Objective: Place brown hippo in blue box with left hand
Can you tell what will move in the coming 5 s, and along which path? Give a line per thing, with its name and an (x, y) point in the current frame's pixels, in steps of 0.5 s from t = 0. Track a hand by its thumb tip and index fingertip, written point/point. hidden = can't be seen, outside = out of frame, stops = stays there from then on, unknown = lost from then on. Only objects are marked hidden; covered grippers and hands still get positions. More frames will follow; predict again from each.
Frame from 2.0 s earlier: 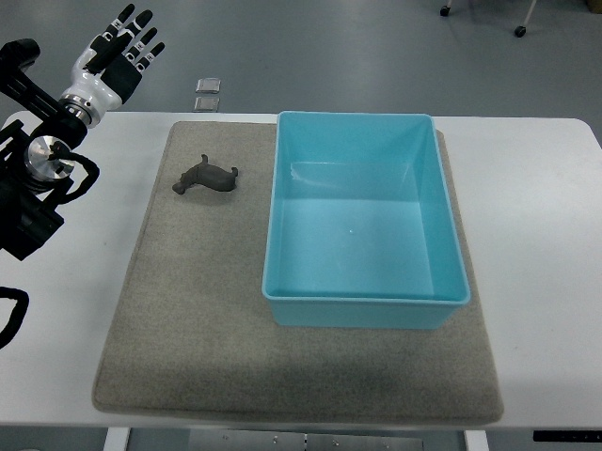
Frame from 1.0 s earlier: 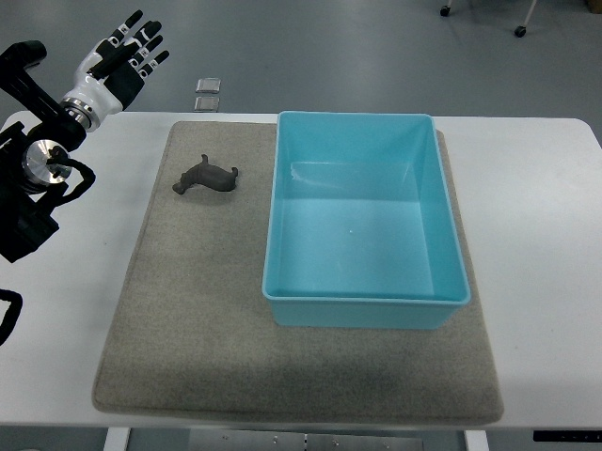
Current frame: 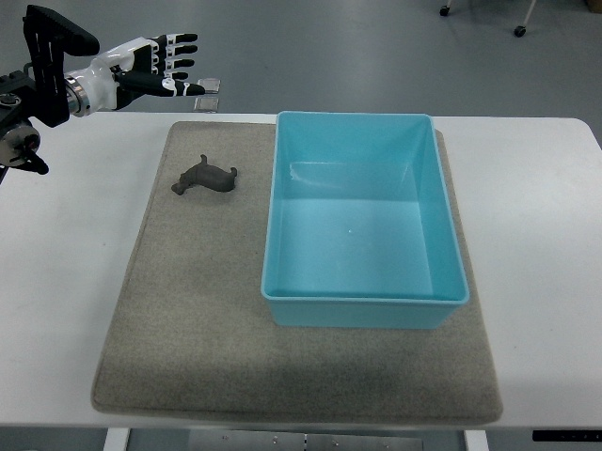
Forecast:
brown toy hippo: (207, 177) (207, 177) (207, 177) (207, 177) (207, 177) (207, 177) (207, 177) (211, 163) (219, 131) (228, 99) (256, 102)
black and white robot hand: (204, 90)/(197, 38) (201, 134)/(206, 69) (207, 167)/(218, 99) (210, 182)/(224, 121) (210, 189)/(226, 134) (211, 190)/(227, 139) (212, 191)/(227, 147) (217, 176)/(229, 144) (226, 144)/(238, 114) (235, 113)/(247, 85) (263, 116)/(275, 91)

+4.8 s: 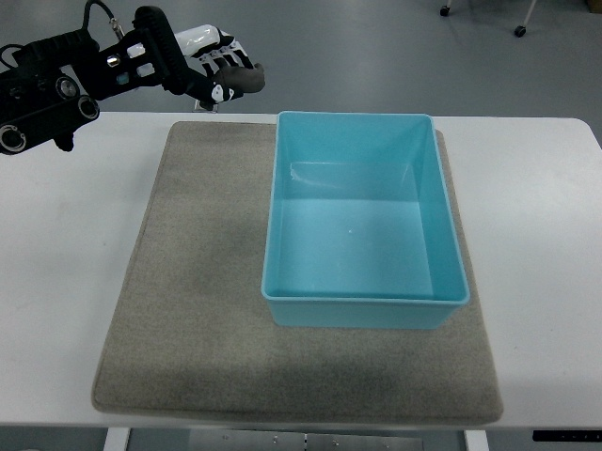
brown toy hippo: (233, 80) (289, 135) (345, 191) (376, 225) stops
black and white robot hand: (241, 94)/(252, 68) (294, 149)/(309, 125) (348, 204)/(365, 182) (374, 241)/(403, 202) (366, 200)/(396, 128) (339, 86)/(342, 21) (229, 1)/(208, 0) (182, 17)/(152, 5) (161, 37)/(133, 25) (147, 36)/(118, 26) (137, 34)/(109, 27)

